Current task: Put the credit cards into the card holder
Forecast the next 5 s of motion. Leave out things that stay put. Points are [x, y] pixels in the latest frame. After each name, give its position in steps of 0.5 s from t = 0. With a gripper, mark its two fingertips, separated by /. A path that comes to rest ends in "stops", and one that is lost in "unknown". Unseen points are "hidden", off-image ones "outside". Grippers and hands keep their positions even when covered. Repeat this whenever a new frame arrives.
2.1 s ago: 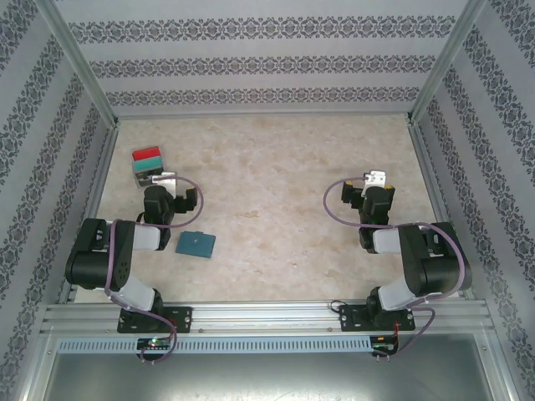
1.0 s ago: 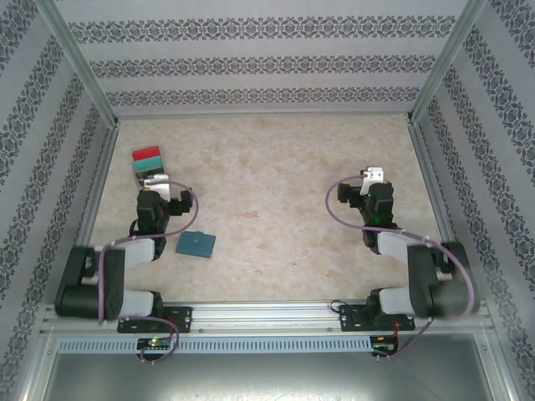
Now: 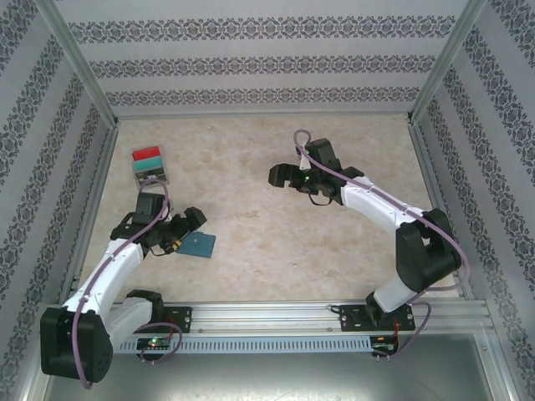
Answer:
teal card holder wallet: [196, 244] [229, 229] [262, 214] [269, 211] [269, 213] [267, 224] [267, 231] [267, 231] [268, 231] [269, 228] [270, 225]
robot's left gripper: [183, 239]/[204, 222] [201, 241]/[223, 226] [255, 212]/[278, 208] [235, 193]/[261, 188] [229, 212]/[252, 202] [233, 212]/[255, 202] [237, 225]/[254, 214] [244, 227]/[257, 218] [254, 227]/[263, 219] [254, 225]/[262, 218] [257, 218]/[258, 218]
robot's right gripper: [272, 178]/[295, 184] [271, 182]/[294, 188] [301, 202]/[321, 211] [283, 197]/[293, 200] [268, 196]/[276, 198] [268, 218]/[274, 221] [278, 210]/[282, 212] [277, 227]/[279, 228] [278, 230]/[280, 231] [278, 230]/[280, 231] [281, 227]/[285, 228]

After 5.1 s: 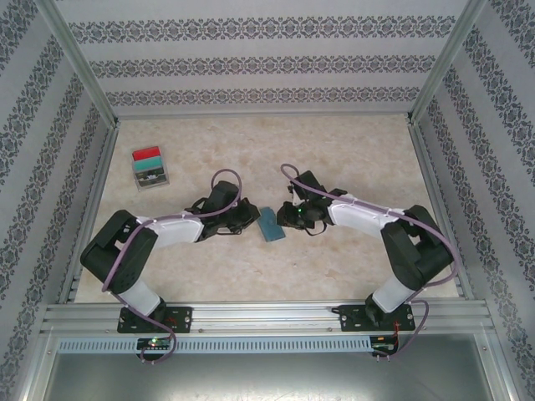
clear box of cards: [150, 166] [150, 166] [150, 166] [150, 166] [150, 166] [150, 166] [150, 166] [150, 166] [150, 166] [155, 167] [174, 170]
red credit card: [146, 153] [146, 153] [146, 153] [146, 153] [146, 153] [146, 153] [146, 153] [146, 153] [147, 153] [152, 153] [175, 156]
robot's left gripper: [258, 217]/[259, 216] [262, 217]/[263, 217] [260, 221]/[261, 220] [260, 220]/[261, 219] [262, 223]/[264, 222] [248, 220]/[260, 216] [163, 173]/[188, 158] [118, 164]/[137, 143] [128, 165]/[142, 145] [136, 164]/[146, 144] [166, 164]/[176, 145]
robot's right gripper: [280, 223]/[285, 224] [270, 222]/[278, 222] [270, 226]/[276, 226] [288, 222]/[289, 221] [296, 226]/[301, 226] [297, 225]/[307, 224] [285, 198]/[300, 199] [268, 195]/[286, 196] [263, 196]/[284, 198] stops

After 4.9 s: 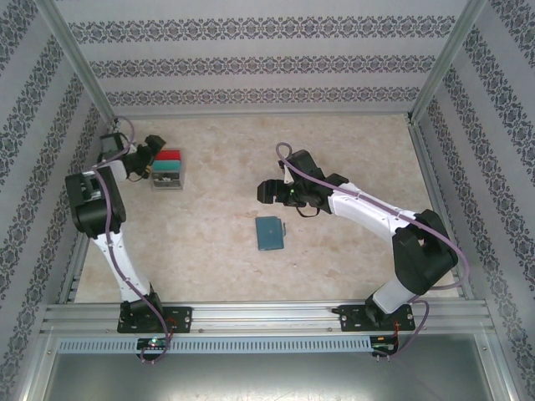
clear box of cards: [168, 169] [199, 177] [230, 185] [262, 194] stops
red credit card: [168, 155] [203, 164] [238, 173] [273, 183] stops
robot's left gripper: [155, 164]/[165, 145] [199, 174]/[212, 156] [255, 175]/[271, 161] [239, 163]/[260, 150] [233, 198]/[245, 189] [241, 208]/[252, 199] stops
robot's right gripper: [261, 196]/[282, 198] [269, 198]/[291, 202] [283, 199]/[303, 206] [285, 181]/[303, 186] [276, 179]/[292, 179] [274, 179]/[291, 179] [270, 186]/[285, 181] [272, 186]/[287, 180] stops

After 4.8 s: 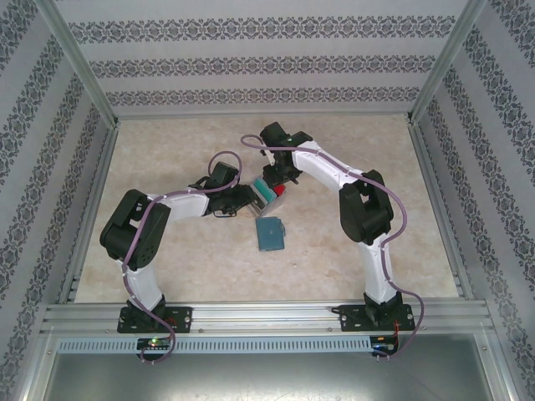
red credit card: [275, 183] [275, 183] [276, 182] [277, 182] [277, 184] [278, 185] [278, 185] [280, 208] [283, 226] stops
robot's left gripper: [242, 205]/[252, 199] [242, 205]/[252, 199] [242, 205]/[252, 199] [243, 205]/[252, 199] [242, 205]/[253, 199] [241, 204]/[253, 197] [240, 197]/[253, 189] [237, 204]/[251, 196] [241, 217]/[255, 210] [246, 227]/[258, 220] [247, 230]/[258, 225]
robot's right gripper: [274, 183]/[285, 178] [275, 182]/[284, 178] [276, 180]/[284, 177] [277, 177]/[281, 175] [278, 173]/[278, 173] [277, 178]/[277, 178] [286, 182]/[286, 182] [284, 203]/[284, 203] [283, 222]/[283, 222] stops

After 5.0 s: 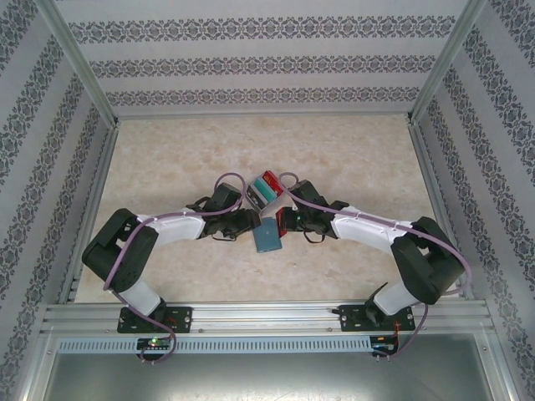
teal card holder wallet: [266, 235] [263, 235] [260, 235] [256, 235] [253, 234] [252, 234] [257, 234] [268, 235] stops
red credit card: [282, 222] [278, 222] [273, 222] [270, 219] [265, 219] [266, 223] [277, 226] [287, 222] [284, 223] [280, 222] [277, 220]
robot's left gripper: [248, 230]/[259, 225] [252, 232]/[261, 228] [249, 231]/[266, 225] [246, 230]/[265, 223] [237, 222]/[261, 215] [233, 229]/[245, 227] [241, 237]/[249, 235] [257, 236]/[265, 235] [258, 235]/[266, 233] [254, 232]/[272, 228] [255, 229]/[272, 226]
robot's right gripper: [284, 222]/[284, 222] [278, 224]/[278, 224] [277, 222]/[277, 222] [272, 220]/[272, 220] [268, 218]/[268, 218] [269, 221]/[269, 221] [280, 226]/[280, 226] [294, 220]/[294, 220] [288, 225]/[288, 225] [282, 220]/[282, 220] [278, 218]/[278, 218]

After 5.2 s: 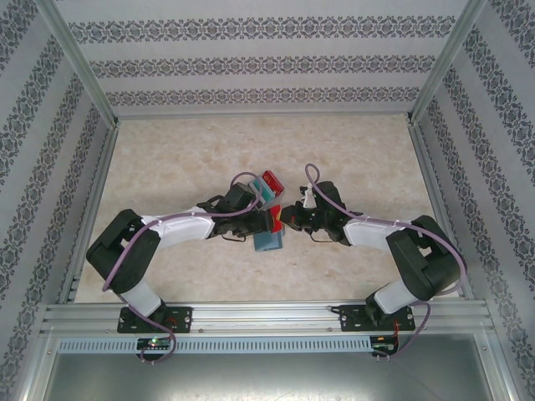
teal card holder wallet: [267, 234] [264, 233] [256, 233] [253, 235] [253, 235] hidden hidden hidden [258, 225] [263, 227] [264, 228]
red credit card: [275, 219] [273, 220] [272, 221] [269, 225] [274, 227] [280, 227] [281, 227] [281, 227] [281, 227] [283, 227] [288, 224]
robot's left gripper: [256, 229]/[271, 226] [261, 227]/[268, 225] [262, 227]/[262, 227] [254, 220]/[254, 219] [233, 230]/[249, 228] [237, 237]/[260, 255] [239, 232]/[257, 250] [240, 228]/[255, 241] [245, 234]/[247, 235] [244, 222]/[244, 222] [244, 228]/[266, 234]
robot's right gripper: [278, 218]/[278, 218] [275, 219]/[275, 219] [275, 220]/[275, 220] [273, 226]/[273, 226] [279, 224]/[279, 224] [284, 226]/[284, 226] [284, 227]/[284, 227] [285, 226]/[285, 226] [285, 226]/[285, 226] [288, 225]/[288, 225] [291, 223]/[291, 223]

